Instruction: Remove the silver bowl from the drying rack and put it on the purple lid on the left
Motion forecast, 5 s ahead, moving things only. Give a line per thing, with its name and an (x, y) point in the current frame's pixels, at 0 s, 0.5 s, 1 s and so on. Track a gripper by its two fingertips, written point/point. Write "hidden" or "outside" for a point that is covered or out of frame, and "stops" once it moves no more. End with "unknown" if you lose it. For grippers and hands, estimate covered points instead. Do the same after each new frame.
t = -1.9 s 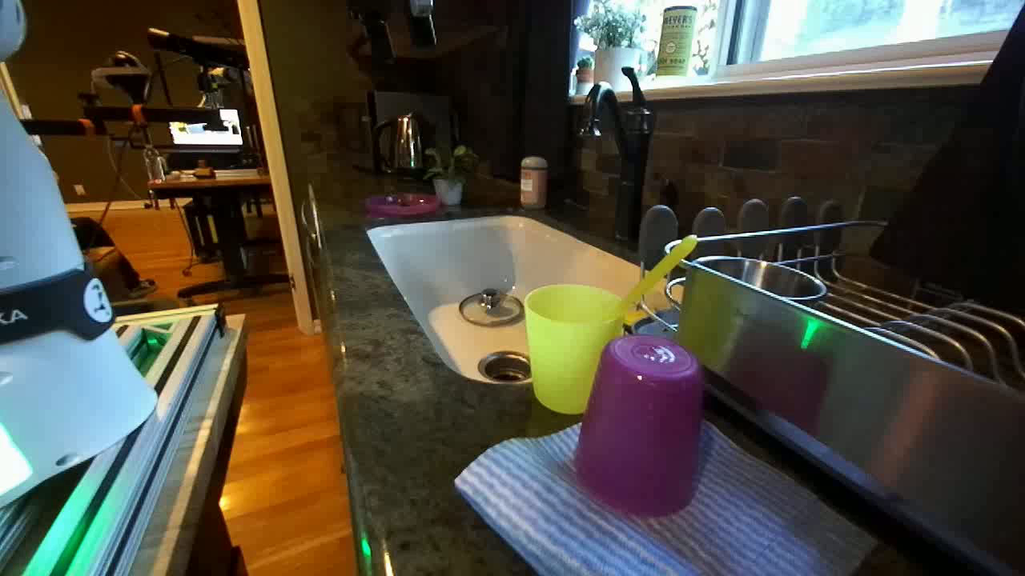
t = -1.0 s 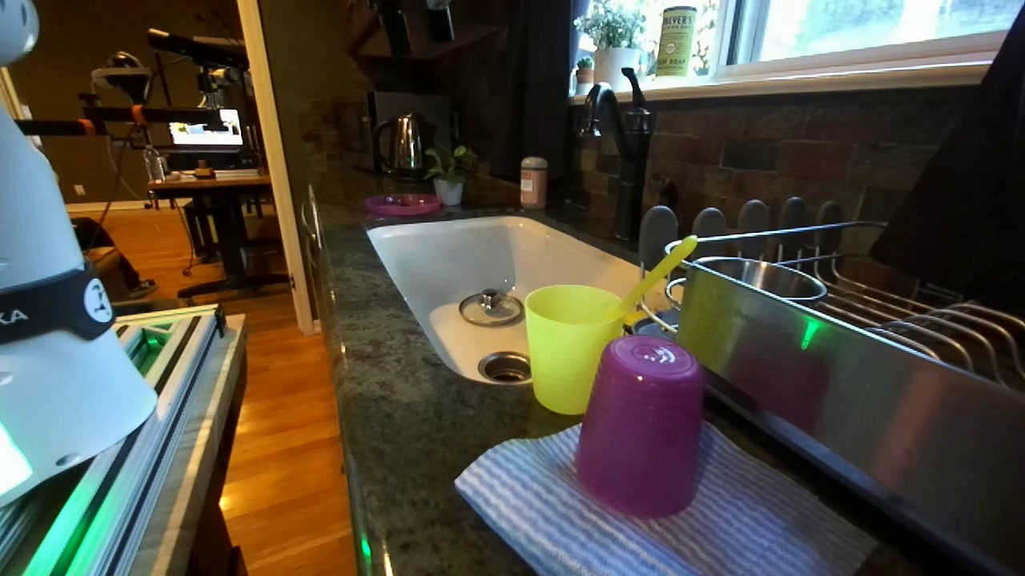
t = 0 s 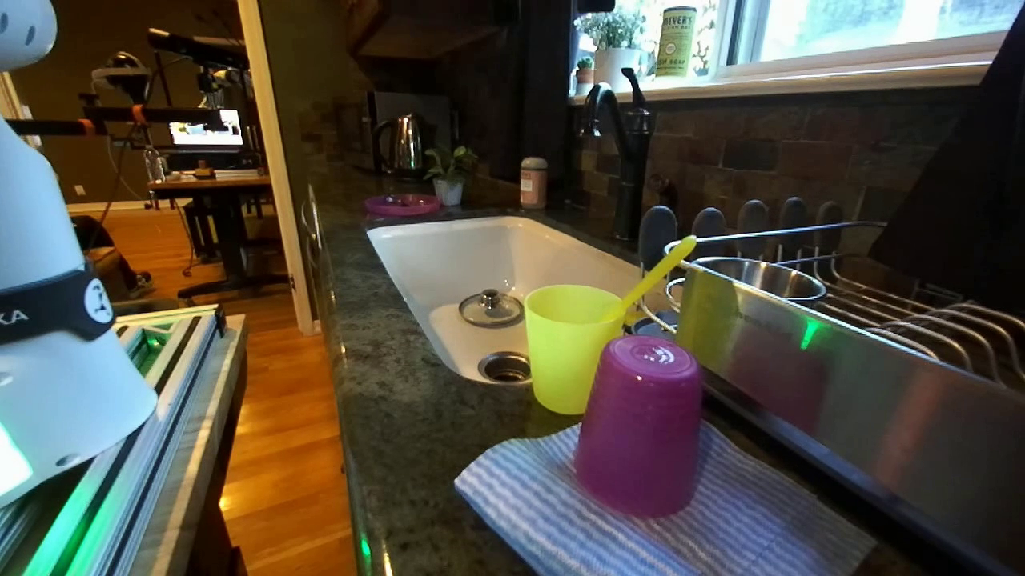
silver bowl: (751, 301) (751, 301) (751, 301) (751, 301) (751, 301) (751, 301) (751, 301) (751, 301) (764, 289) (781, 273) (791, 264)
black robot gripper: (506, 21)/(596, 13) outside (645, 51)/(873, 46) (659, 68)/(884, 67) (672, 78)/(897, 72) (707, 126)/(905, 116) (707, 217)/(846, 230) (740, 276)/(884, 314) (778, 279)/(880, 309) (816, 271)/(862, 284) (839, 266)/(850, 269)

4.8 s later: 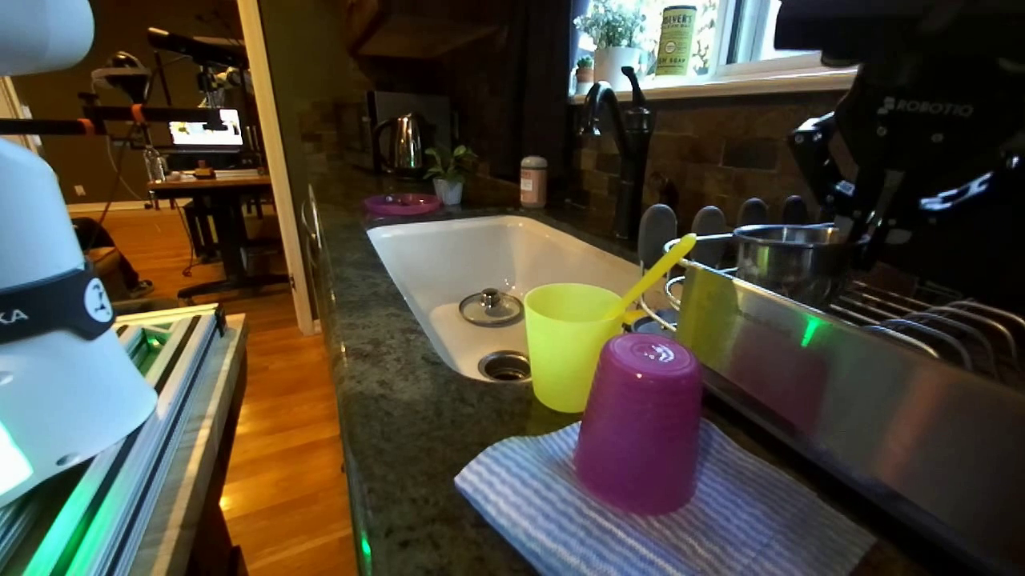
silver bowl: (791, 264) hidden hidden (504, 8) (497, 5) (454, 25) (412, 44) (386, 62) (391, 75) (390, 109) (390, 144)
black robot gripper: (839, 266)/(850, 269) outside outside outside outside outside outside (405, 53)/(412, 54) (410, 67)/(416, 69) (407, 103)/(413, 105) (404, 139)/(409, 141)

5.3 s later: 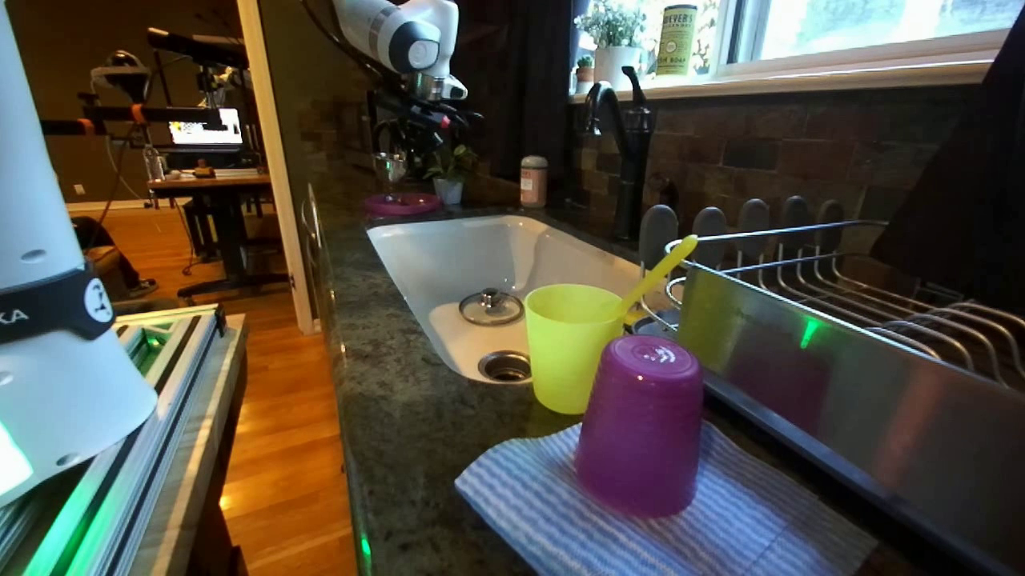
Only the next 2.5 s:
silver bowl: (389, 166) (386, 175) (383, 183) (380, 190) (382, 194) (391, 195)
black robot gripper: (402, 163)/(407, 165) (399, 172)/(404, 173) (396, 180)/(401, 182) (392, 187)/(397, 188) (395, 190)/(400, 192) (404, 190)/(408, 192)

